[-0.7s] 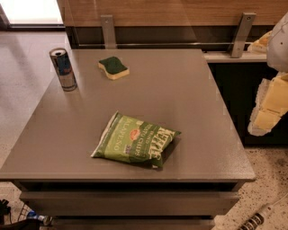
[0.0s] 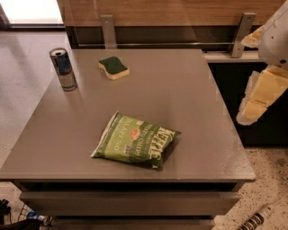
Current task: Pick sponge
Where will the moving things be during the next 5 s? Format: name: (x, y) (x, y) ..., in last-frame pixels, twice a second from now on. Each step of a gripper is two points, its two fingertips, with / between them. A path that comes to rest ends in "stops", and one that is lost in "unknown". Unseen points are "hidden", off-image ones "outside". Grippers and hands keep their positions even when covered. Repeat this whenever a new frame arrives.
green and yellow sponge: (113, 68) (113, 68) (113, 68) (113, 68) (113, 68) (113, 68) (113, 68) (113, 68) (111, 68) (106, 69) (104, 68)
white robot gripper with yellow fingers: (242, 120)/(243, 42) (209, 104)/(223, 39) (177, 87)/(203, 35) (154, 73)/(189, 31) (152, 71)/(189, 29) (131, 69)/(164, 36) (114, 69)/(144, 42) (103, 76)/(135, 50) (99, 80)/(125, 59) (99, 80)/(115, 66) (99, 77)/(112, 66)

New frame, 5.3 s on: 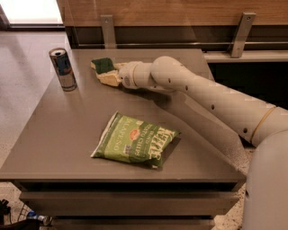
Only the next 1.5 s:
green and yellow sponge: (104, 68) (106, 64) (117, 52) (124, 43)
white robot gripper with yellow fingers: (98, 76)/(111, 66) (101, 73)/(114, 63) (112, 62)/(125, 49) (119, 53)/(133, 39)

